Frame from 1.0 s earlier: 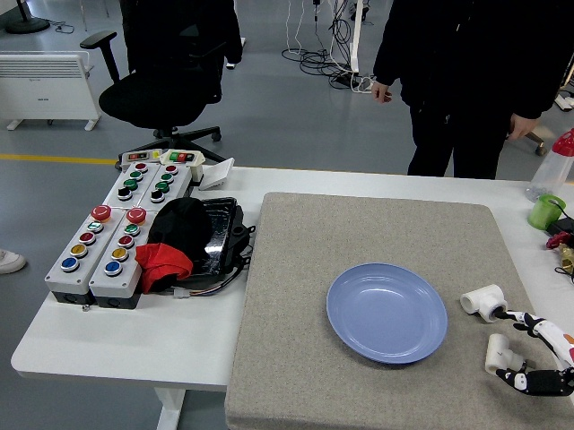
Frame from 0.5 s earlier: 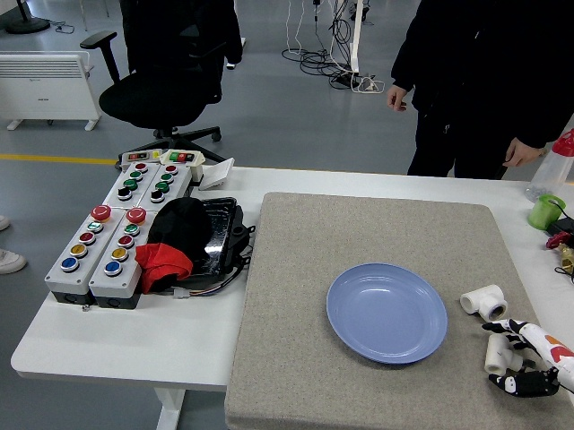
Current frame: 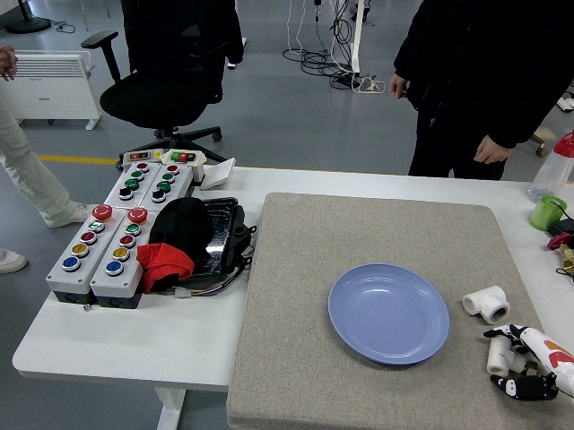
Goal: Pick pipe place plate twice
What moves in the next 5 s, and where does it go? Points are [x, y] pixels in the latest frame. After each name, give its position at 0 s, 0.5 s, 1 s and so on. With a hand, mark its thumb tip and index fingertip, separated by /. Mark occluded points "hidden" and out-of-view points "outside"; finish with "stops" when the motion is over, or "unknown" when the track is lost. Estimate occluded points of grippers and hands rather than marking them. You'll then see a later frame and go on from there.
white pipe tee with protruding metal thread: [506, 357] [509, 343] [460, 310] [381, 298] [351, 314] [349, 314] [349, 314] [349, 314] [349, 314] [349, 314] [353, 318]
wide white pipe tee: [484, 303] [484, 303] [484, 303] [484, 303] [484, 303] [484, 303] [484, 303] [486, 303] [486, 294] [450, 284] [414, 306]
black and white robot hand: [491, 378]/[484, 334] [494, 361]/[488, 322] [448, 329]/[440, 293] [372, 318]/[361, 281] [344, 322]/[337, 271] [370, 291]/[381, 230] [455, 305]/[469, 253] [474, 311]/[483, 271] [475, 304]/[480, 273] [439, 297]/[441, 265] [404, 321]/[401, 282]
left hand of person in black: [404, 92]/[398, 98] [396, 97]/[386, 101] [412, 96]/[403, 101] [435, 96]/[430, 102] [451, 88]/[447, 93] outside [475, 98]/[468, 102] [502, 73]/[494, 75] [502, 26]/[494, 28] [500, 38]/[494, 43] [531, 53]/[525, 60]
right hand of person in black: [476, 155]/[474, 160] [480, 154]/[478, 159] [484, 159]/[482, 164] [488, 168]/[486, 174] [492, 164]/[492, 169] [494, 138]/[500, 144] [522, 162]/[524, 167] [494, 144]/[497, 153] [498, 54]/[497, 75] [526, 1]/[522, 18] [515, 14]/[507, 27]
left hand of person in white: [12, 48]/[14, 66] [37, 34]/[48, 51] [20, 38]/[31, 56] [12, 34]/[25, 52] outside outside outside outside outside outside outside
right hand of person in white: outside [32, 31]/[40, 56] [16, 36]/[22, 59] [8, 32]/[13, 57] outside outside outside outside outside outside outside

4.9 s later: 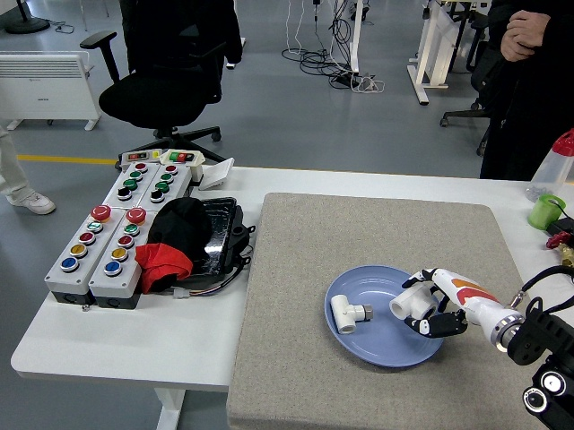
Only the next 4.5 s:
white pipe tee with protruding metal thread: [349, 314] [368, 331] stops
wide white pipe tee: [413, 304] [417, 316] stops
round blue plate: [385, 316] [396, 322] stops
black and white robot hand: [405, 320]/[403, 286] [399, 324]/[394, 269] [401, 300]/[402, 234] [515, 205]/[535, 164] outside outside outside outside outside outside
left hand of person in black: [532, 52]/[525, 57] [526, 56]/[525, 71] [528, 72]/[528, 85] [486, 57]/[486, 70] [472, 62]/[473, 74] [466, 72]/[465, 83] [439, 66]/[438, 80] [417, 100]/[410, 112] [421, 203]/[404, 226] [431, 295]/[412, 344]
right hand of person in black: [512, 16]/[508, 27] [528, 7]/[505, 25] [498, 28]/[483, 55] [448, 18]/[438, 48] [431, 23]/[423, 57] [427, 28]/[417, 63] [416, 39]/[406, 70] [445, 67]/[430, 95] [483, 88]/[461, 115] outside

